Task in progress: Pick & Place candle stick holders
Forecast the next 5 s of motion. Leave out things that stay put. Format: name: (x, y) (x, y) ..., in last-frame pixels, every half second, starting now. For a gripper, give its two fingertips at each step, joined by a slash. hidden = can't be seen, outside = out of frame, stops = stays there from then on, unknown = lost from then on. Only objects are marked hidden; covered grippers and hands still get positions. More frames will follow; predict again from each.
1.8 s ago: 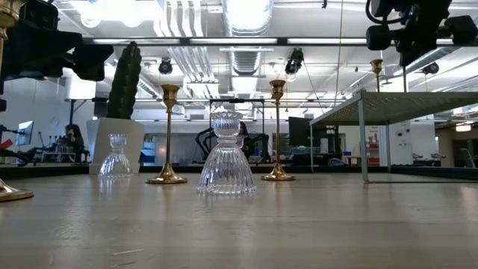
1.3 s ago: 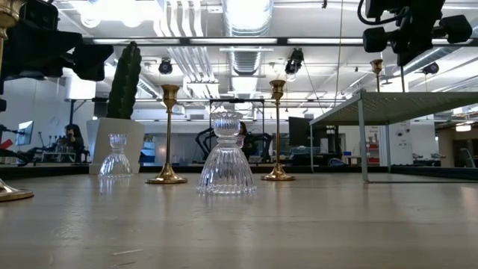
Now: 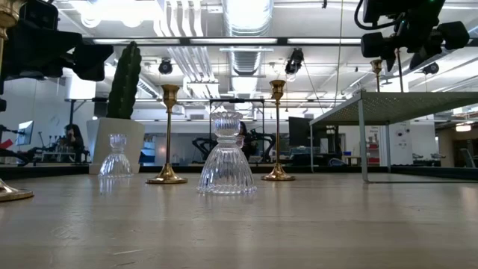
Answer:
robot's left gripper: (113, 55)/(83, 42) (113, 55)/(83, 43) (112, 55)/(83, 42) (113, 55)/(83, 43) (113, 55)/(83, 43) (113, 55)/(83, 43) (113, 55)/(83, 43) (113, 55)/(83, 43) (113, 55)/(83, 43) (114, 49)/(85, 34) (115, 51)/(88, 26)
robot's right gripper: (388, 70)/(408, 68) (375, 58)/(399, 59) (374, 43)/(392, 48) outside/(410, 2) outside outside (183, 30)/(202, 38) (152, 57)/(173, 64) (220, 34)/(232, 37) outside outside

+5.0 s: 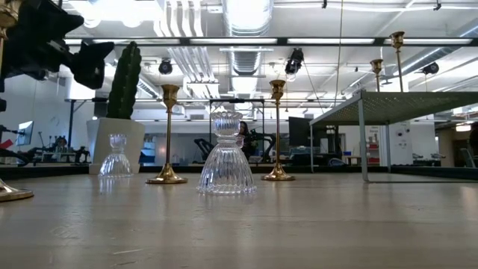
brass candlestick holder: (168, 135) (168, 135) (168, 135) (168, 135) (168, 135) (171, 127) (188, 79) (216, 20) (227, 11) (230, 4) (229, 2)
robot's left gripper: (115, 51)/(88, 26) (127, 90)/(116, 74) (138, 109)/(128, 100) (154, 116)/(146, 108) (177, 124)/(172, 119) (183, 122)/(183, 122) (202, 64)/(201, 63) outside outside outside outside
robot's right gripper: outside (338, 0)/(341, 2) (352, 2)/(355, 4) outside outside outside outside outside outside outside outside

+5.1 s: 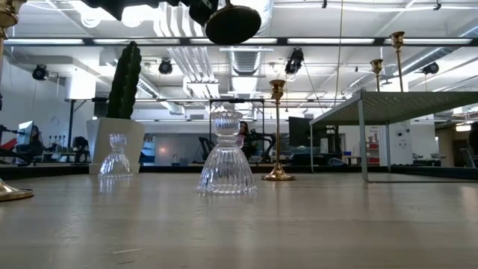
brass candlestick holder: (229, 2) (229, 2) (275, 2) (320, 2) (348, 2) (340, 2) (380, 2) (395, 14) (402, 29) (409, 44) hidden
robot's left gripper: outside outside (169, 6)/outside (129, 25)/(101, 1) (128, 63)/(103, 42) (128, 74)/(104, 53) stops
robot's right gripper: outside outside outside outside outside outside outside (387, 24)/(387, 24) (393, 41)/(393, 42) (399, 50)/(399, 50) (381, 3)/(382, 3)

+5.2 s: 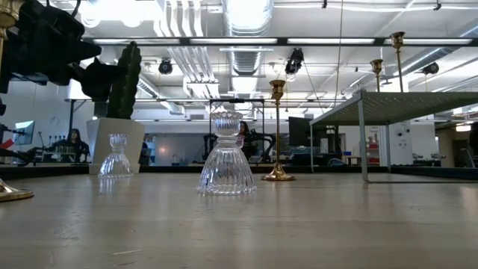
brass candlestick holder: hidden hidden (300, 0) hidden (376, 13) (389, 35) (403, 47) (411, 53) (412, 59) (408, 63) (410, 65)
robot's left gripper: (128, 74)/(104, 54) (128, 74)/(104, 54) (128, 75)/(104, 54) (127, 79)/(103, 59) (126, 83)/(103, 64) stops
robot's right gripper: outside outside outside outside outside (380, 46)/(380, 46) (395, 51)/(395, 51) (404, 55)/(404, 55) (401, 70)/(401, 70) (399, 73)/(399, 73) (402, 77)/(403, 77)

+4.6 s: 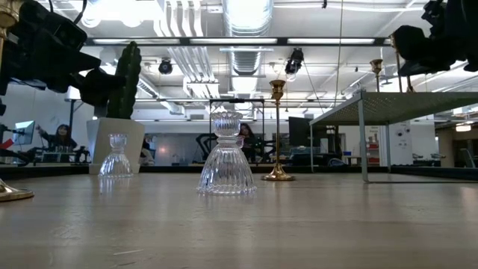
brass candlestick holder: (407, 64) (410, 65) (413, 66) (414, 65) (413, 64) (413, 64) (415, 64) (418, 64) (421, 64) (423, 64) (420, 61)
robot's right gripper: (399, 73)/(399, 73) (403, 78)/(403, 78) (407, 81)/(407, 81) (408, 84)/(409, 84) (408, 83)/(408, 83) (409, 84)/(410, 84) (411, 85)/(412, 85) (414, 85)/(415, 85) (418, 93)/(427, 93) (415, 90)/(425, 91) (412, 80)/(421, 81)

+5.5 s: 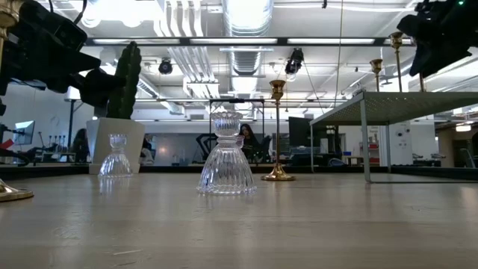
robot's right gripper: (412, 75)/(421, 76) (411, 68)/(420, 69) (420, 62)/(424, 63) (440, 61)/(441, 62) (429, 10)/(430, 12) outside outside outside outside outside outside

